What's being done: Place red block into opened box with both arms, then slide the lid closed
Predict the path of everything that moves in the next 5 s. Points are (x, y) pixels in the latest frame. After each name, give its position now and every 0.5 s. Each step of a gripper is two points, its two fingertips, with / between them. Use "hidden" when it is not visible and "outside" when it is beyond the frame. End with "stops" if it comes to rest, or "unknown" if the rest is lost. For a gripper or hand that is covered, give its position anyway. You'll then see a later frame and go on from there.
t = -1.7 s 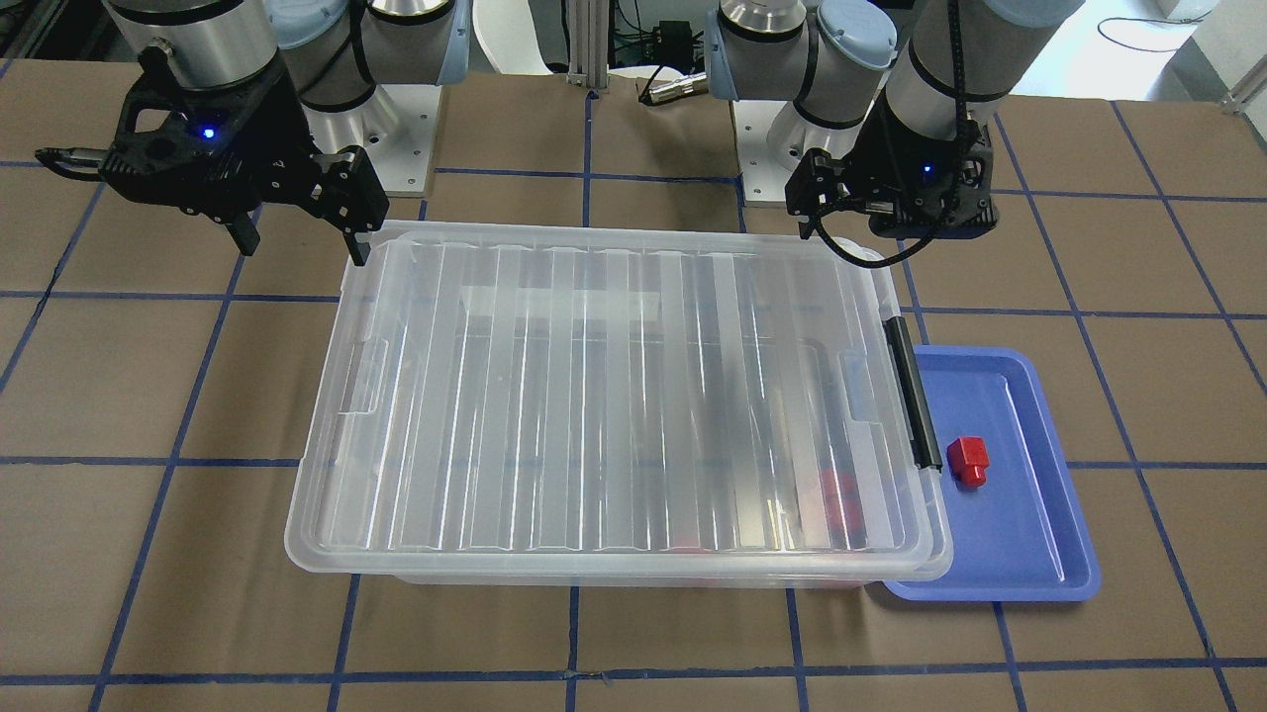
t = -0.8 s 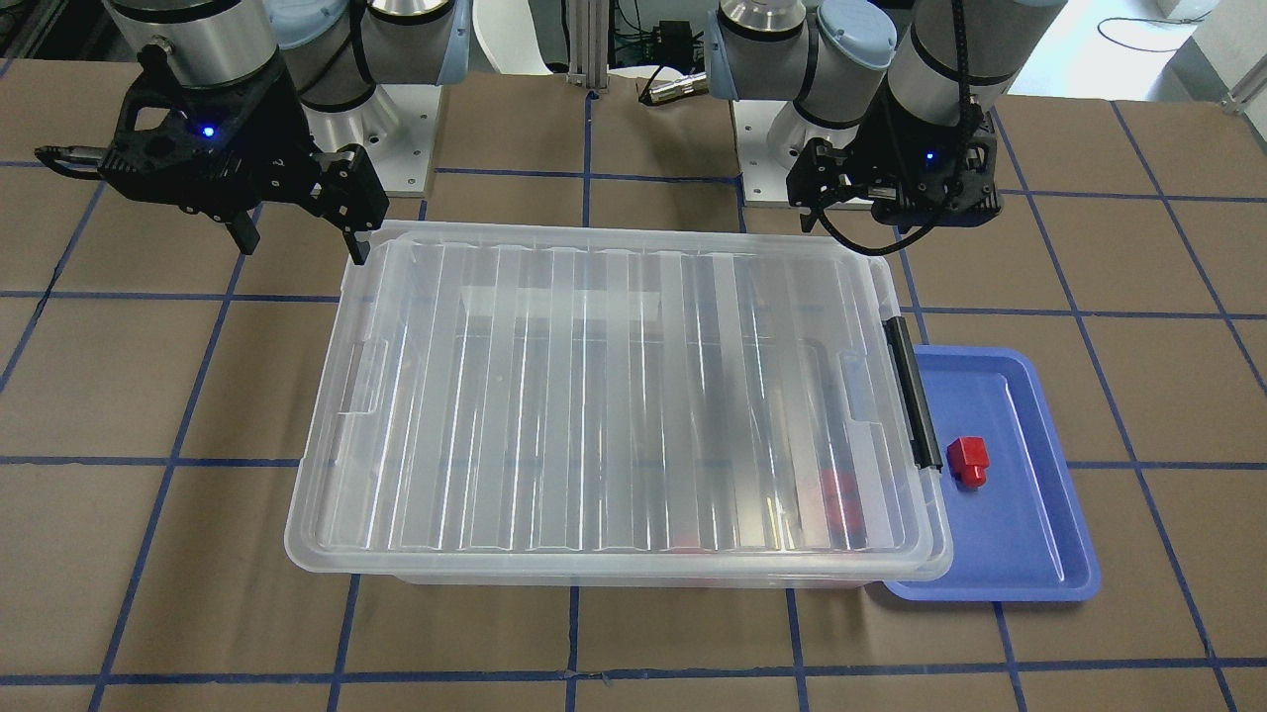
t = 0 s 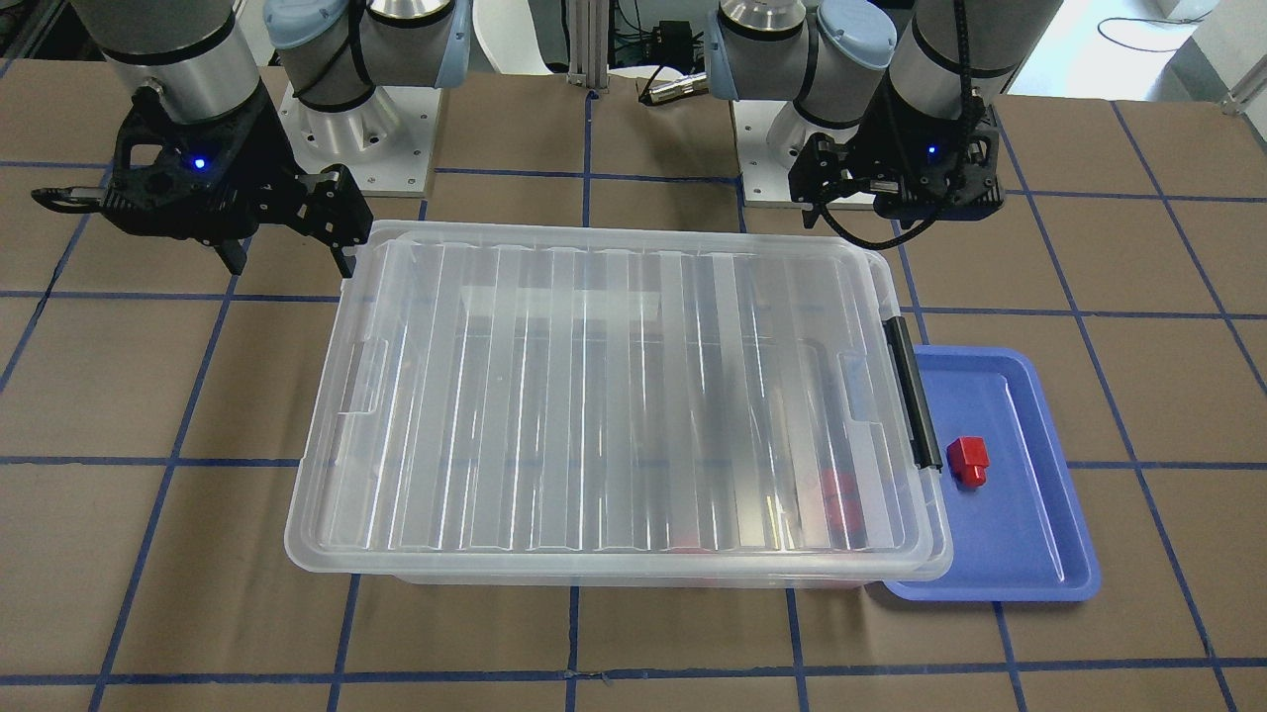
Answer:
clear plastic lid: (616, 400) (616, 400) (605, 399) (575, 398) (542, 397) (491, 395) (440, 393) (391, 391) (377, 389) stops
robot's left gripper: (901, 222)/(813, 221) (902, 222)/(814, 220) (903, 225)/(814, 223) (903, 226)/(814, 224) (905, 226)/(816, 224) (904, 227)/(815, 225) (979, 244)/(892, 244) (1089, 292)/(1004, 288) (1090, 362)/(1010, 358) (1068, 412)/(995, 409) (1033, 433)/(966, 430)
robot's right gripper: (346, 272)/(245, 268) (348, 338)/(260, 334) (355, 370)/(270, 366) (338, 382)/(252, 379) (280, 386)/(193, 384) (231, 384)/(141, 385) (177, 378)/(86, 381) (129, 369)/(38, 374) (108, 362)/(16, 366) (102, 358)/(9, 362) (66, 303)/outside

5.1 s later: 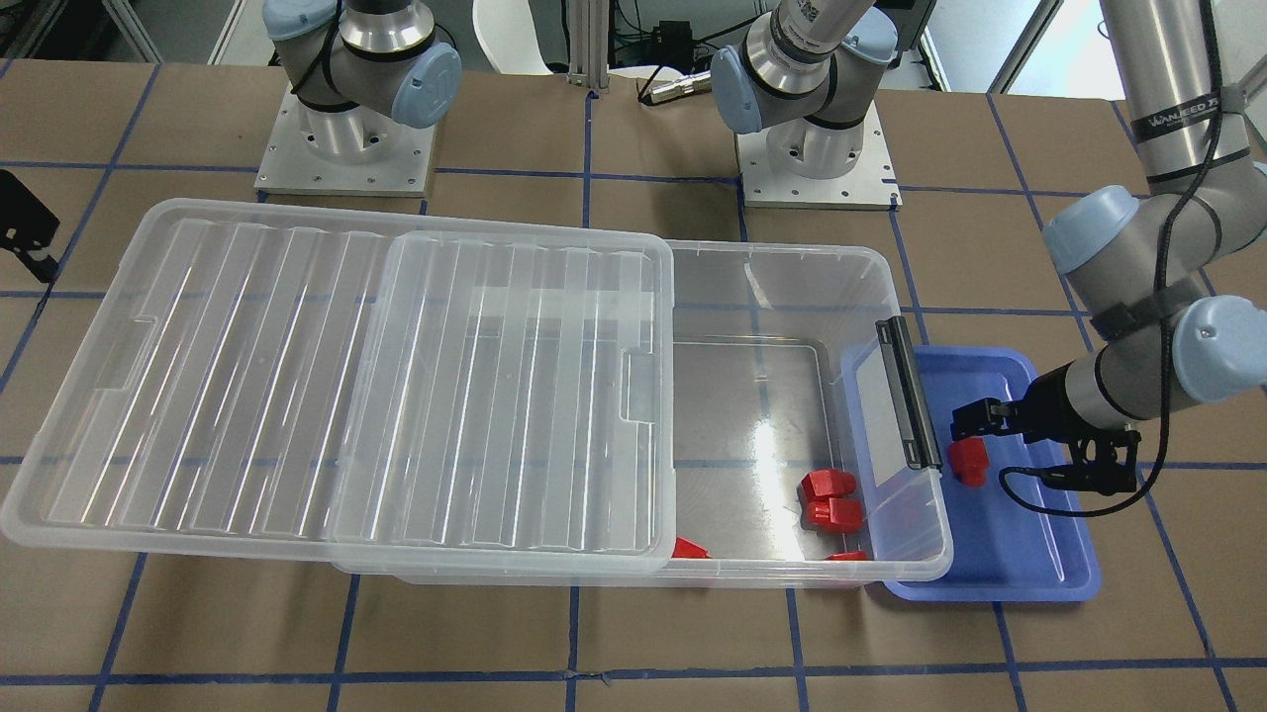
red block: (968, 461) (970, 462) (971, 462) (1000, 459) (1054, 452) (992, 440) (907, 427) (822, 414) (792, 419) (777, 428) (765, 436)
robot's left gripper: (1025, 437)/(959, 434) (1003, 448)/(941, 445) (982, 452)/(945, 450) (1006, 464)/(981, 463) (1067, 447)/(1038, 446) (1004, 405)/(972, 404) (871, 383)/(840, 383) (823, 402)/(794, 401) (787, 402)/(761, 401) (779, 416)/(754, 415) (776, 425)/(752, 423)
robot's right gripper: (46, 275)/outside (15, 202)/outside (133, 225)/(22, 218) (276, 266)/(172, 255) (294, 274)/(190, 262) stops

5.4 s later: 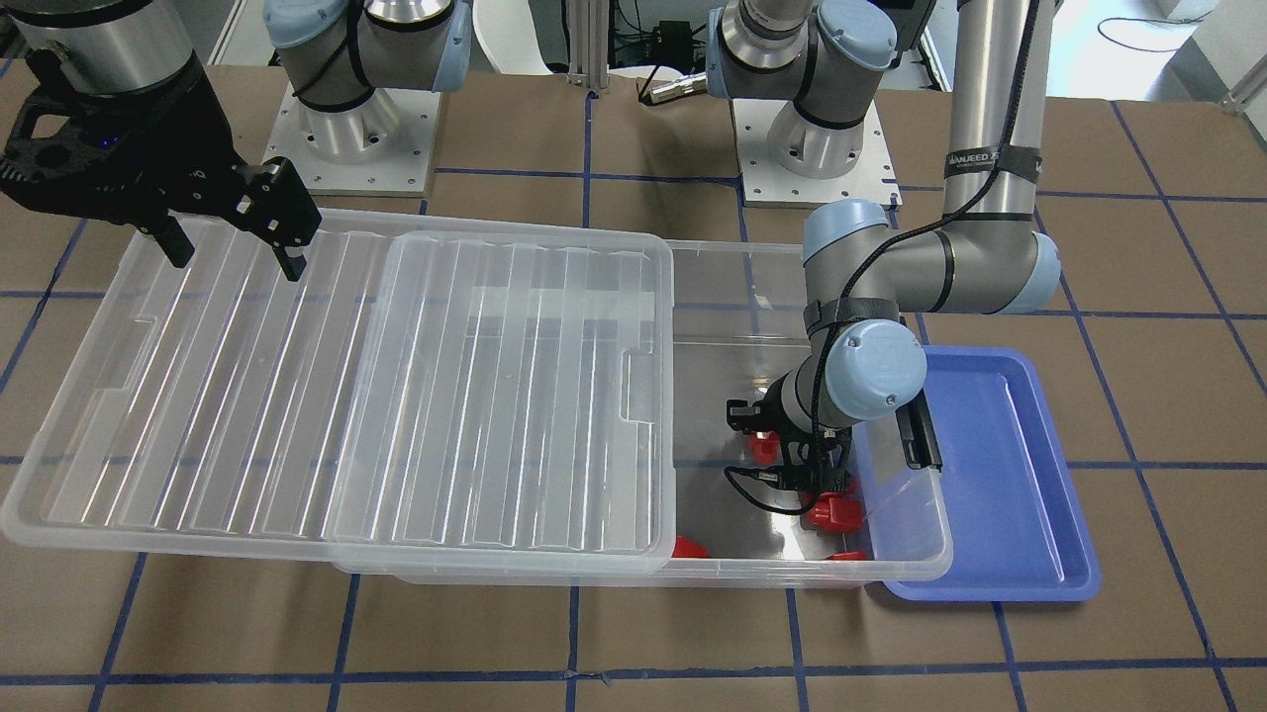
clear plastic lid: (368, 388) (368, 388) (368, 388) (368, 388) (368, 388) (368, 388) (368, 388) (368, 388) (381, 389) (439, 393) (500, 396)
robot's left gripper: (775, 428)/(750, 427) (807, 431)/(741, 428) (843, 421)/(767, 418) (886, 319)/(797, 315) (894, 241)/(802, 236) (884, 224)/(795, 219) (892, 222)/(802, 217) stops
robot's right gripper: (294, 273)/(191, 260) (293, 273)/(190, 260) (285, 272)/(179, 261) (281, 269)/(175, 260) (226, 272)/(115, 264) (30, 260)/outside outside (44, 329)/outside (91, 343)/(4, 341) (144, 355)/(57, 354) (213, 366)/(125, 362)

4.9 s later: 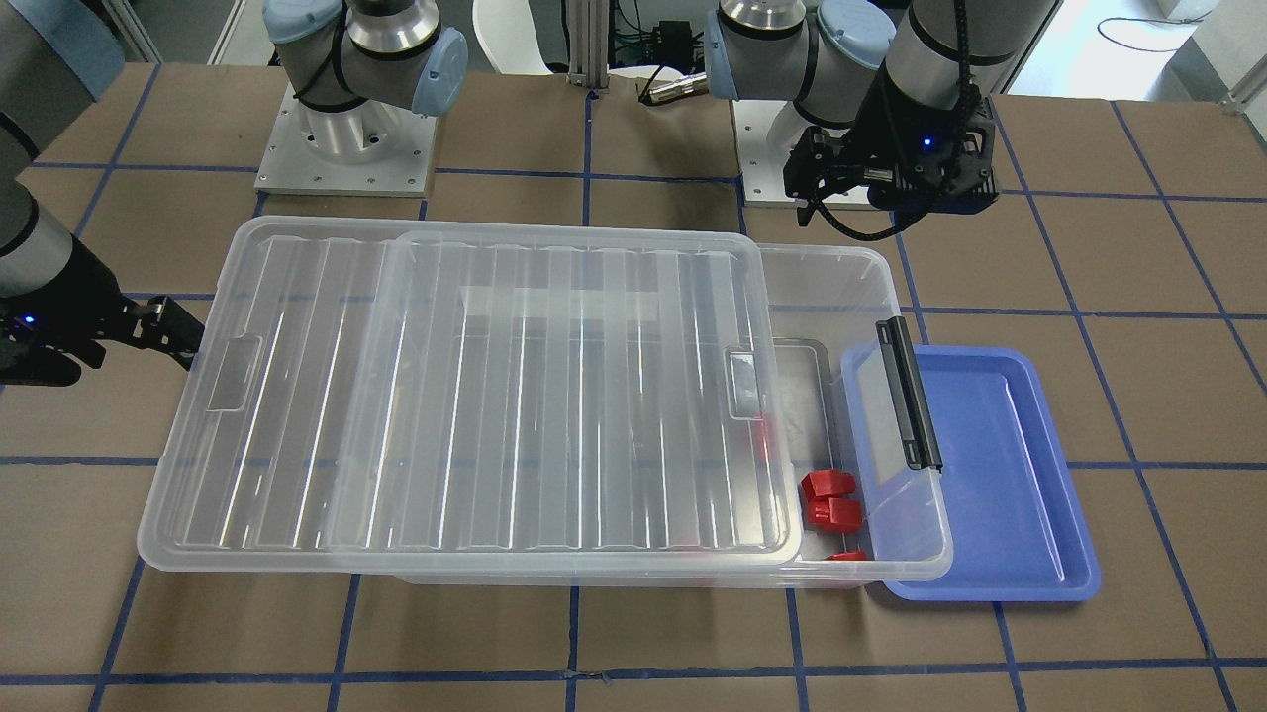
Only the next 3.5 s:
clear plastic lid: (479, 396) (550, 398) (587, 400) (601, 400) (615, 400) stops
robot's right gripper: (191, 363)/(103, 360) (261, 372)/(174, 366) (309, 377)/(222, 370) (323, 385)/(234, 381) (279, 354)/(177, 349) (270, 262)/(161, 256) (305, 256)/(198, 249) (309, 256)/(203, 249)

